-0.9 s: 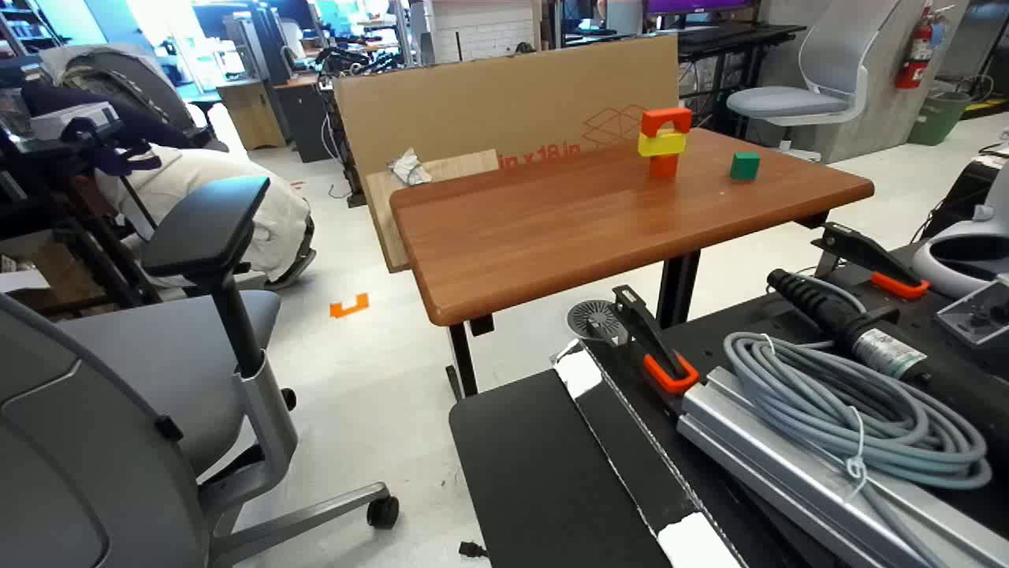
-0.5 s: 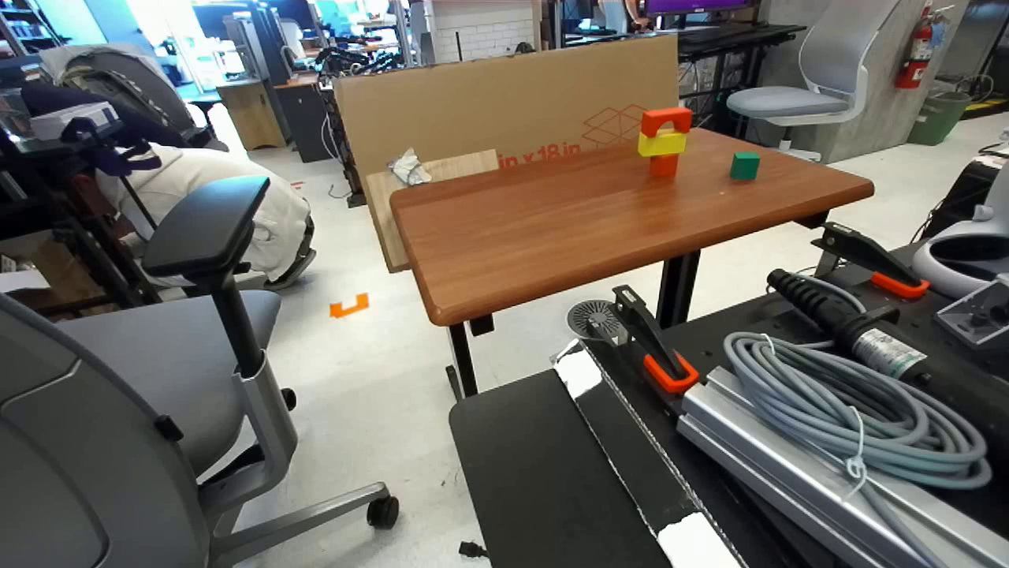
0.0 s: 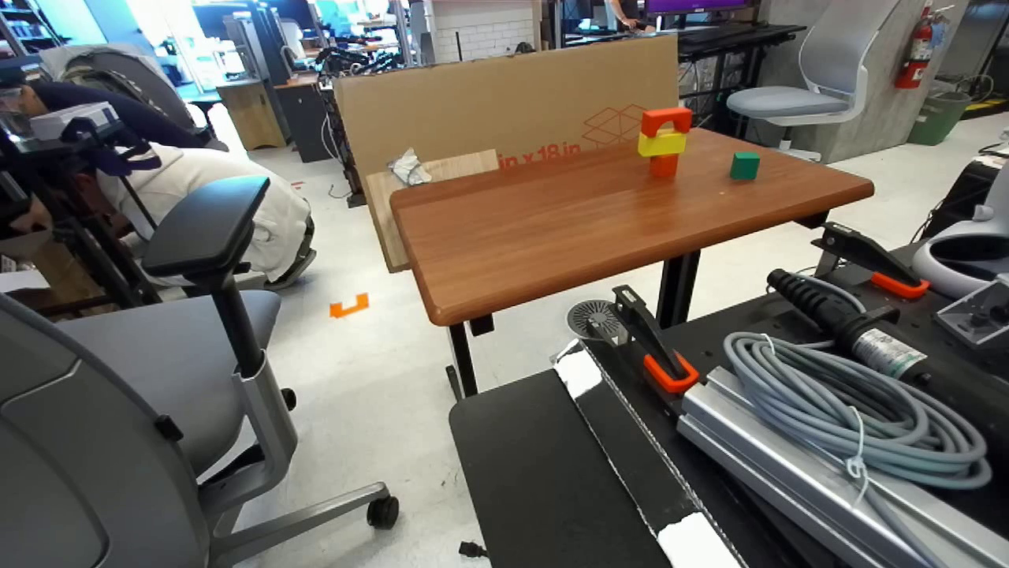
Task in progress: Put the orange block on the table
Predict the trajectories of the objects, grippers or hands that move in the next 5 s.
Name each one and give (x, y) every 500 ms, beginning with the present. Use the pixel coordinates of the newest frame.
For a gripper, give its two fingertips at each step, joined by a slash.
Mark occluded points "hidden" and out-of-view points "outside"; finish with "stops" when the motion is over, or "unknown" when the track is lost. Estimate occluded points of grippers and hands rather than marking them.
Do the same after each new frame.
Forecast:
gripper: outside outside outside outside (640, 11)/(561, 12) (681, 33)/(607, 33) (714, 63)/(646, 64) (718, 69)/(657, 78) (693, 85)/(639, 95) (684, 96)/(632, 106) (683, 111)/(633, 121)

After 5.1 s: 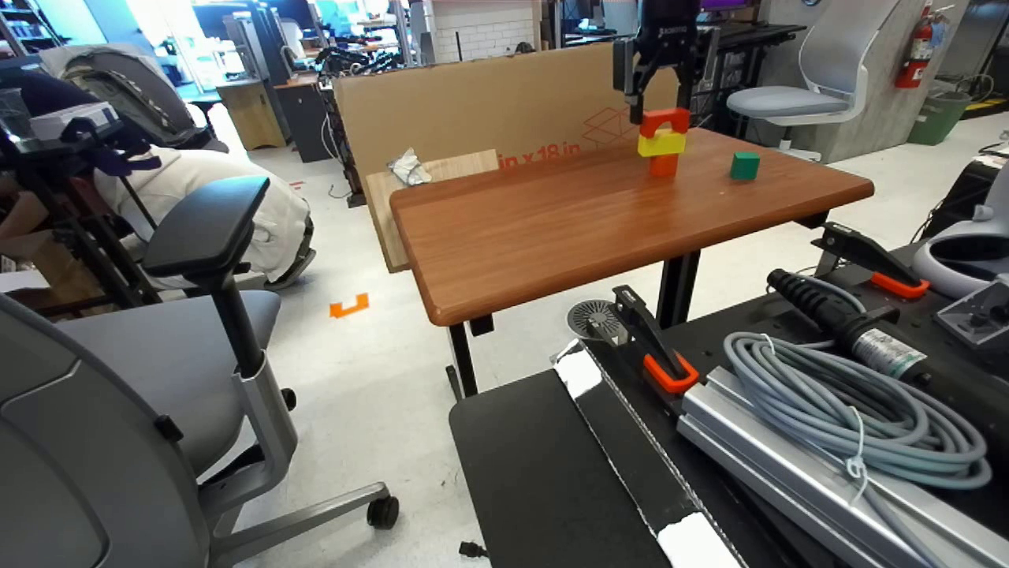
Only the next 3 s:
orange arch block: (665, 121) (661, 115) (618, 118) (570, 140) (561, 172) (560, 186) (560, 186)
gripper: (681, 115)/(637, 124) (678, 113)/(640, 120) (630, 114)/(590, 120) (585, 133)/(548, 141) (576, 173)/(541, 183) (578, 166)/(526, 176) (603, 95)/(541, 94)

